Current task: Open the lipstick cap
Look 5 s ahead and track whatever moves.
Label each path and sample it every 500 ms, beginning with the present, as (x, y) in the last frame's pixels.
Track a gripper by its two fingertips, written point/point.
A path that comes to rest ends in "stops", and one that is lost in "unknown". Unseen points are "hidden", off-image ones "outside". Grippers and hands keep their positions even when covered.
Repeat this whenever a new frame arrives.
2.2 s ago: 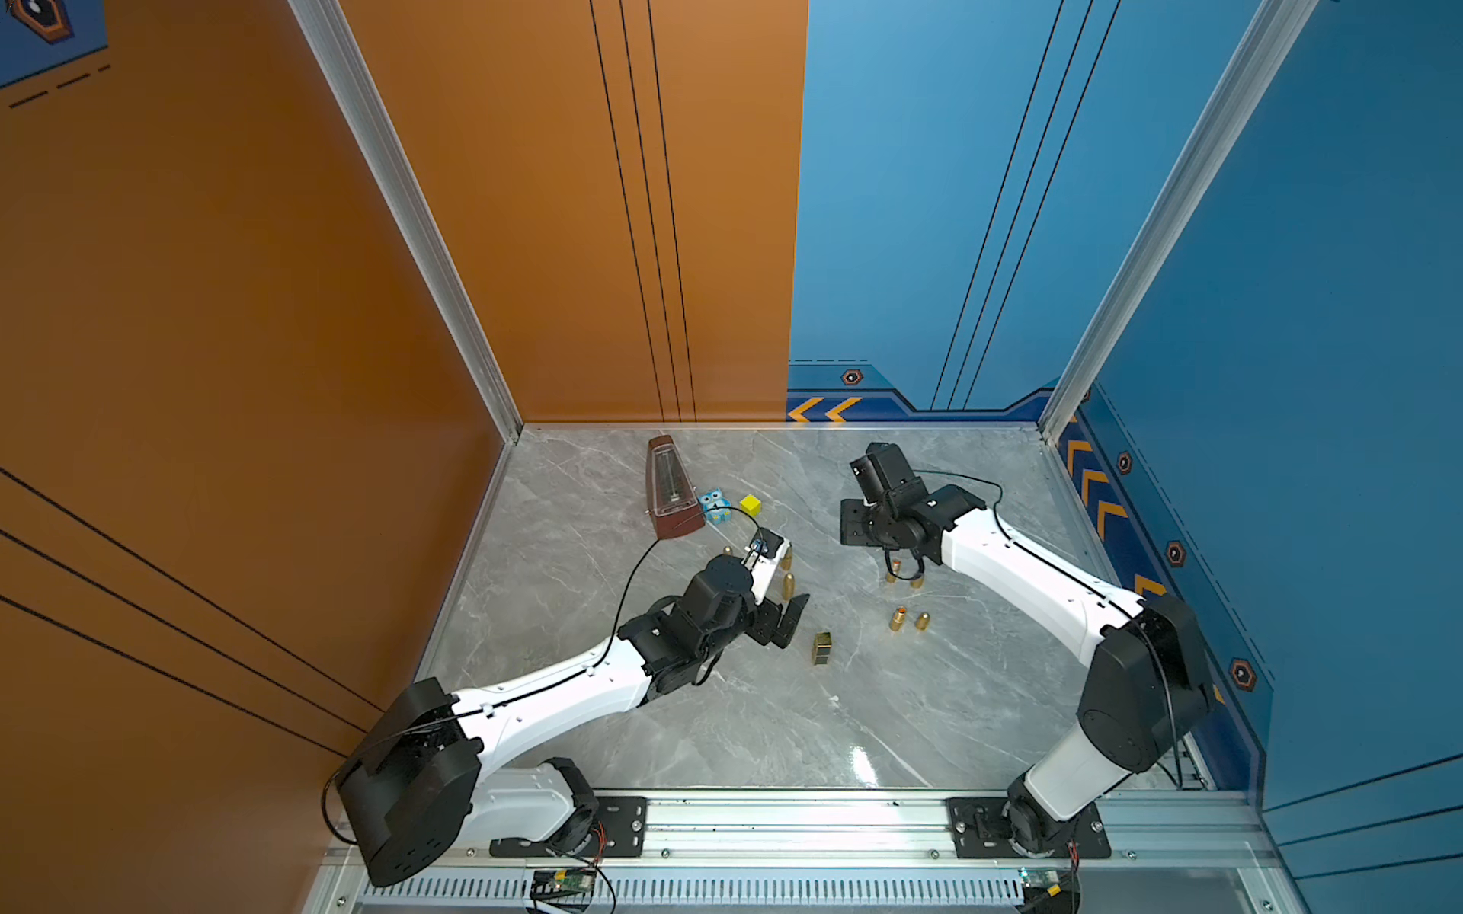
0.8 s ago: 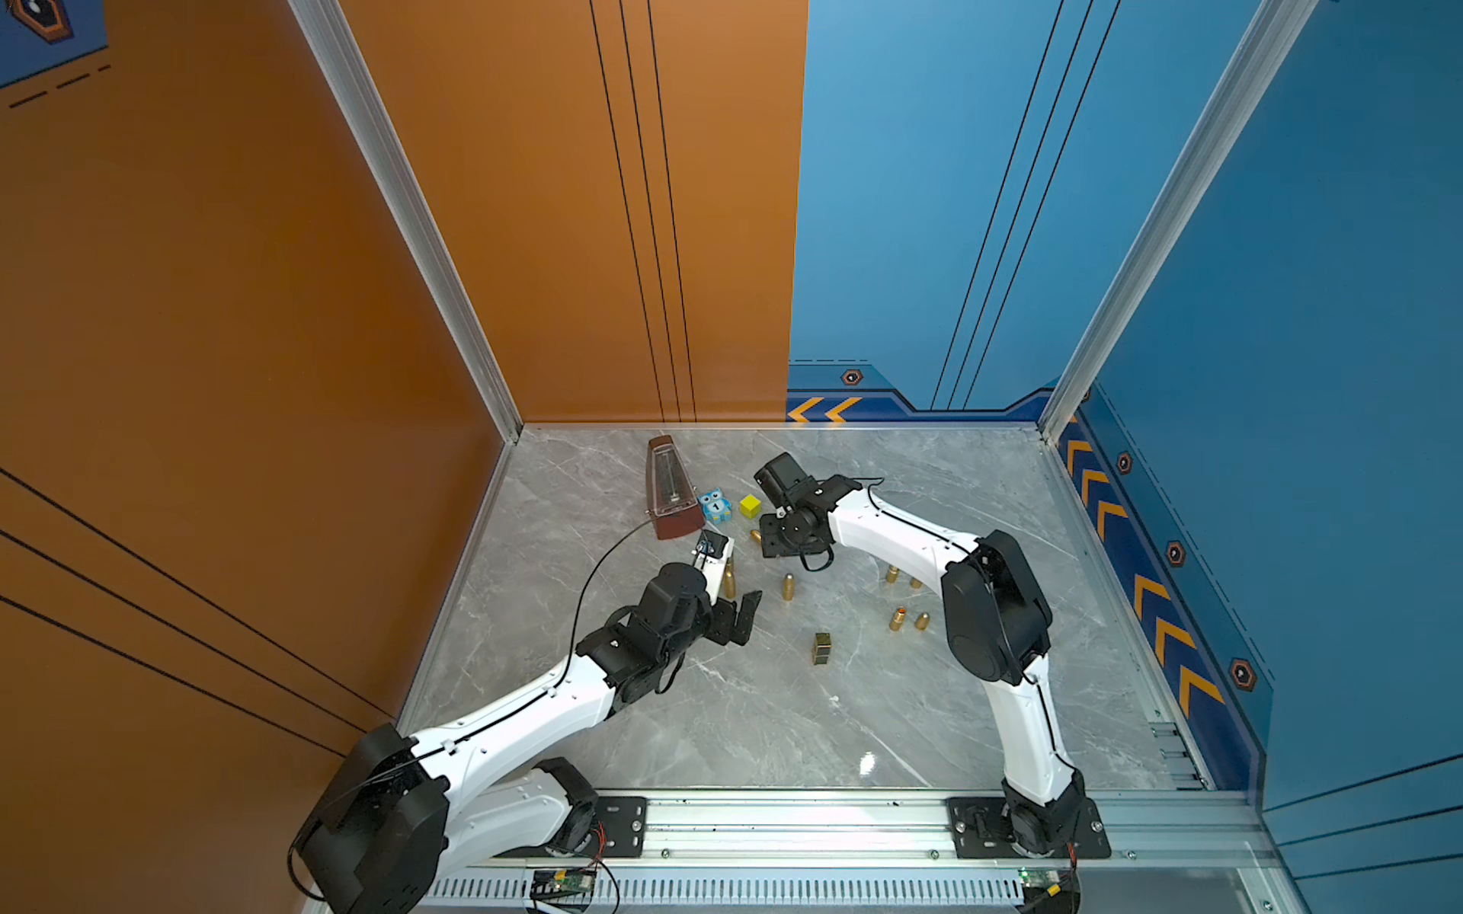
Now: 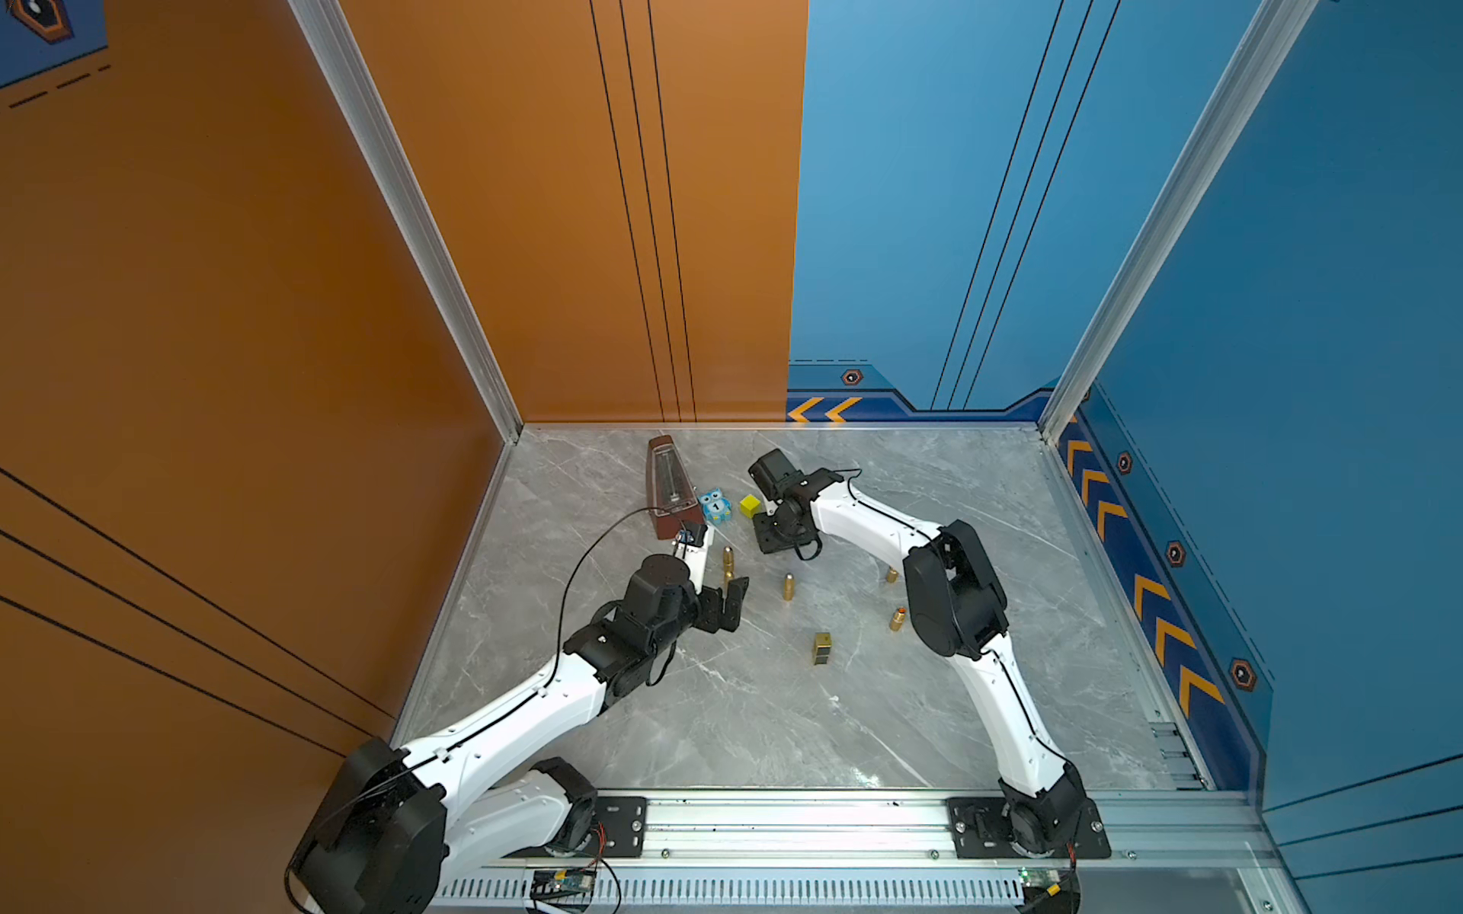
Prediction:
slim gold lipstick body: hidden hidden hidden (788, 544) (808, 544) (833, 561) (831, 572) (824, 571) (823, 570) (820, 565) (805, 571)
robot's left gripper: (692, 565)/(746, 582) (691, 565)/(745, 581) (691, 565)/(745, 580) (693, 566)/(746, 581) (696, 560)/(749, 571) (781, 584)/(819, 593) (806, 584)/(835, 586) (820, 578)/(840, 579) (822, 573)/(832, 573) (821, 569)/(830, 570) (801, 584)/(810, 588)
robot's right gripper: (764, 542)/(784, 538) (770, 534)/(787, 530) (775, 527)/(787, 525) (778, 526)/(787, 524) (796, 522)/(805, 522) (829, 541)/(839, 543) (830, 545)/(839, 549) (821, 545)/(829, 549) (817, 544)/(826, 548) (818, 535)/(835, 544) (814, 555)/(846, 568)

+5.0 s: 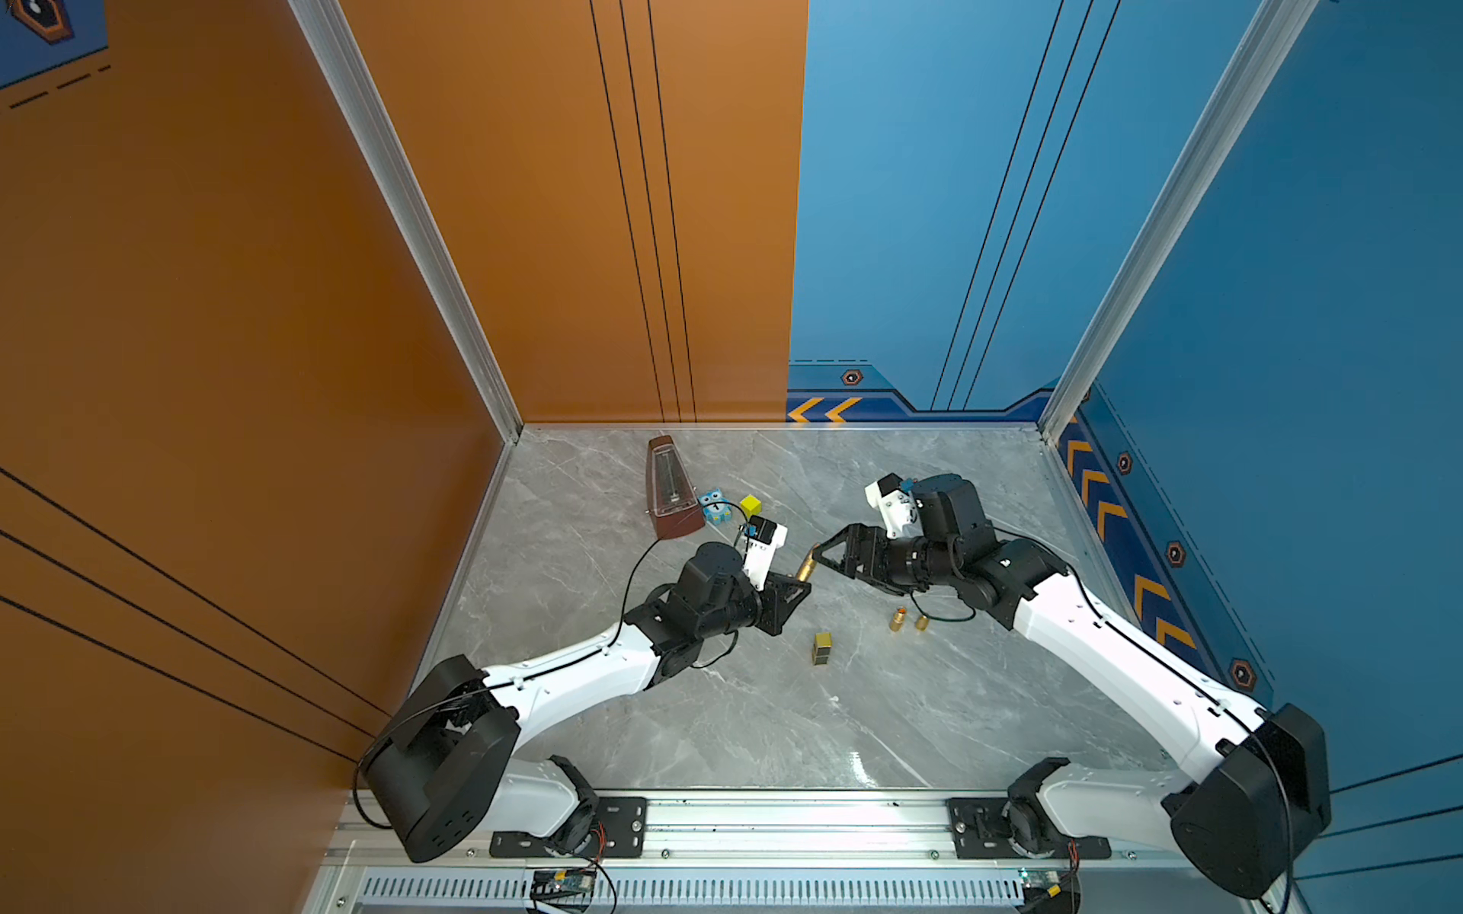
slim gold lipstick body: (805, 571) (814, 584) (819, 590) (821, 590) (807, 585) (787, 579) (768, 570) (764, 563) stops
robot's left gripper: (801, 584)/(810, 588) (812, 598)/(819, 604) (815, 602)/(822, 609) (817, 602)/(824, 608) (814, 602)/(821, 609) (798, 606)/(805, 613) (764, 586)/(771, 591) (754, 578)/(762, 583) stops
robot's right gripper: (814, 555)/(846, 567) (828, 571)/(847, 585) (827, 569)/(836, 577) (827, 571)/(832, 576) (828, 571)/(833, 576) (844, 546)/(849, 550) (838, 546)/(848, 546) (832, 539)/(841, 537) stops

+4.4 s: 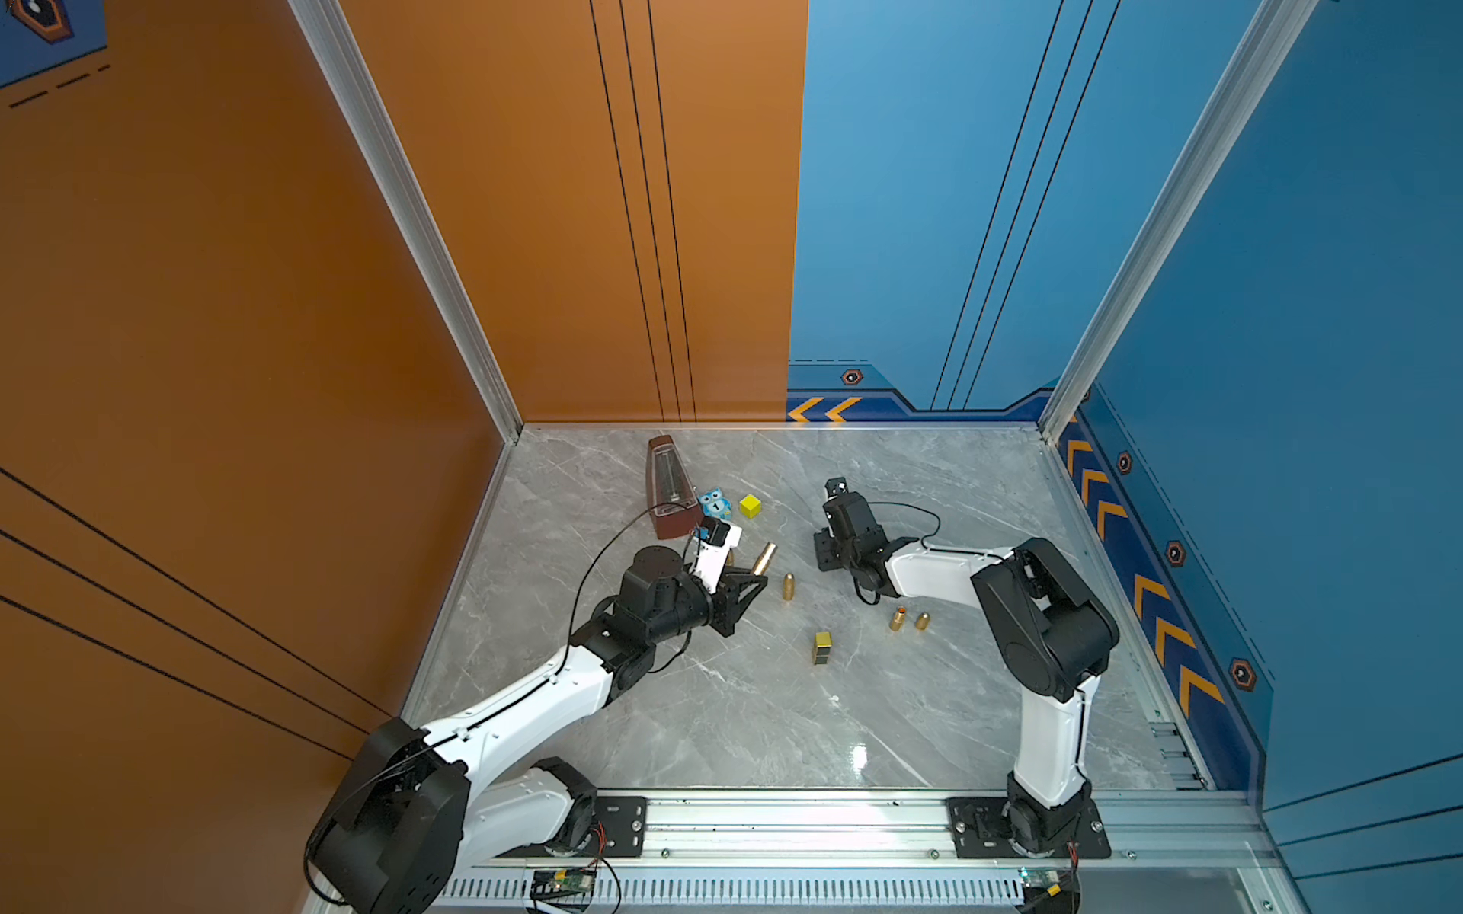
slim gold lipstick body: (764, 560) (763, 558) (762, 556) (761, 554) (769, 555) (783, 563) (790, 573) (793, 576) (815, 559) (821, 560) hidden
robot's left gripper: (757, 575)/(766, 581) (757, 575)/(765, 580) (756, 572)/(764, 578) (755, 570)/(763, 575) (759, 572)/(767, 578) (786, 576)/(792, 583) (791, 576)/(797, 584) (796, 579)/(802, 587) (776, 562)/(798, 585) (732, 562)/(767, 578) (730, 562)/(768, 579)
robot's right gripper: (827, 537)/(835, 535) (827, 543)/(836, 541) (821, 546)/(834, 543) (817, 546)/(842, 540) (822, 513)/(854, 514) (787, 557)/(808, 564) (790, 561)/(802, 566) (791, 565)/(797, 567) (809, 550)/(816, 551) stops

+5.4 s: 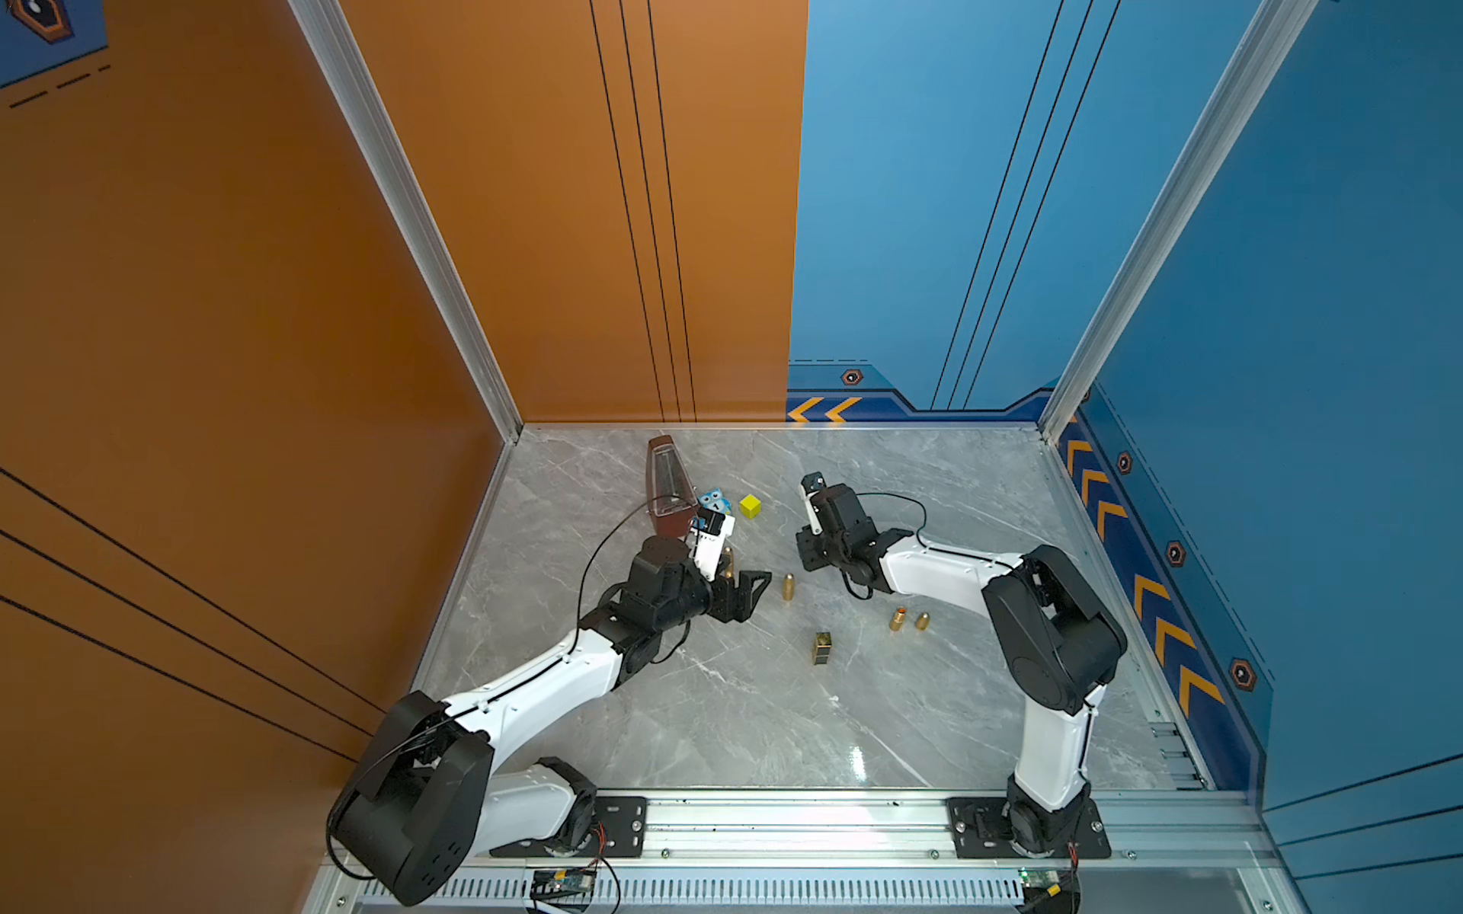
robot's left gripper: (731, 561)/(770, 578) (733, 561)/(772, 578) (734, 562)/(773, 579) (734, 563)/(774, 580) (734, 562)/(773, 580) (732, 571)/(775, 593) (733, 588)/(781, 619) (715, 591)/(765, 620) stops
robot's right gripper: (804, 536)/(813, 533) (803, 542)/(812, 538) (802, 545)/(811, 541) (798, 546)/(810, 542) (796, 551)/(814, 543) (799, 525)/(829, 517) (785, 559)/(821, 554) (775, 578)/(804, 575) stops

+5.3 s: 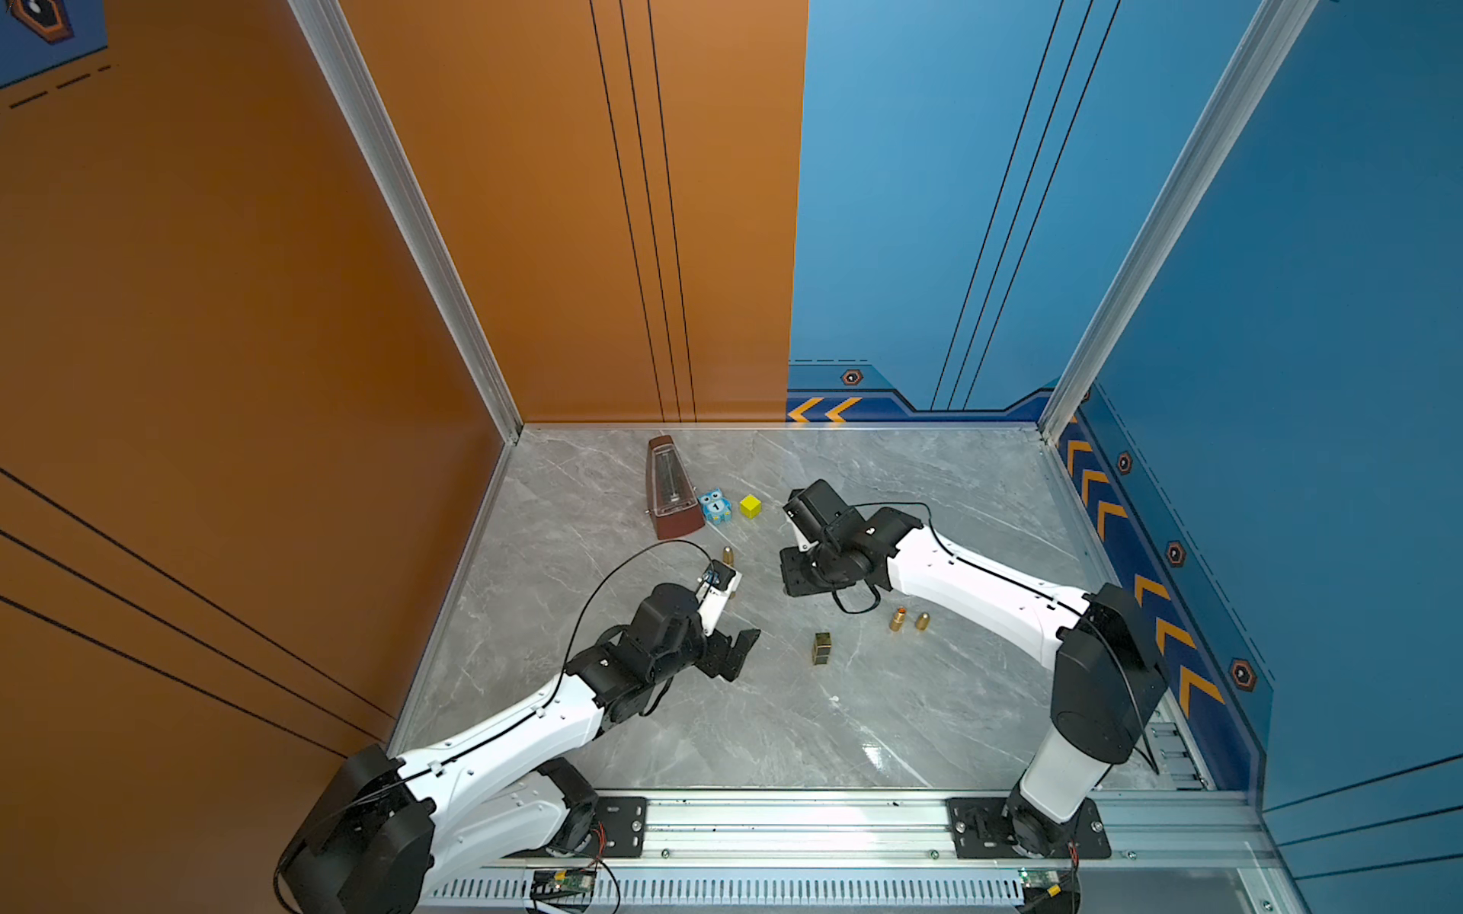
round gold lipstick body: hidden (779, 620) (772, 626) (771, 621) (772, 614) (773, 610) (773, 608) (771, 608) (761, 605) (747, 600) (739, 598)
robot's left gripper: (711, 600)/(757, 633) (736, 605)/(763, 634) (757, 616)/(773, 637) (772, 615)/(779, 627) (773, 614)/(779, 623) (774, 614)/(780, 622) (774, 612)/(781, 620) (773, 608)/(779, 617) (759, 619)/(766, 627) (742, 613)/(750, 621) (731, 609)/(739, 616)
robot's right gripper: (786, 579)/(797, 578) (777, 610)/(786, 609) (774, 615)/(782, 615) (766, 608)/(774, 609) (768, 597)/(783, 597) (772, 593)/(783, 593) (775, 591)/(783, 592) (777, 588)/(785, 588) (794, 569)/(802, 569) (802, 583)/(811, 582) (789, 587)/(798, 584)

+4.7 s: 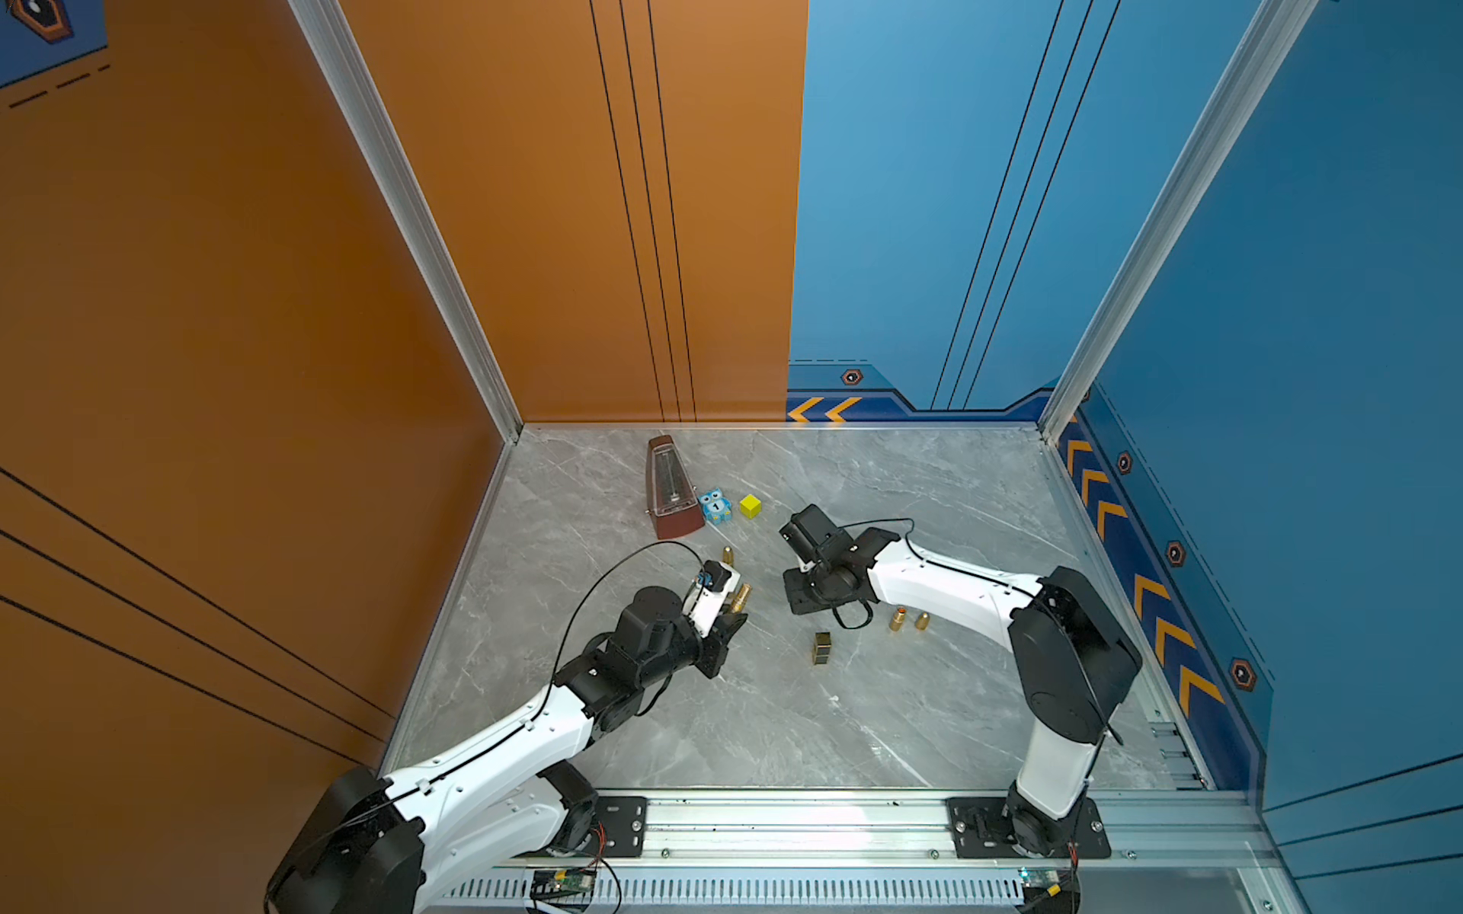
robot's right gripper: (797, 596)/(807, 594) (786, 582)/(796, 579) (784, 583)/(793, 580) (783, 581)/(792, 578) (777, 584)/(799, 577) (778, 584)/(800, 577) (780, 590)/(803, 583) (781, 580)/(816, 571) (780, 584)/(812, 582) (753, 597)/(772, 599) (746, 604)/(755, 605)

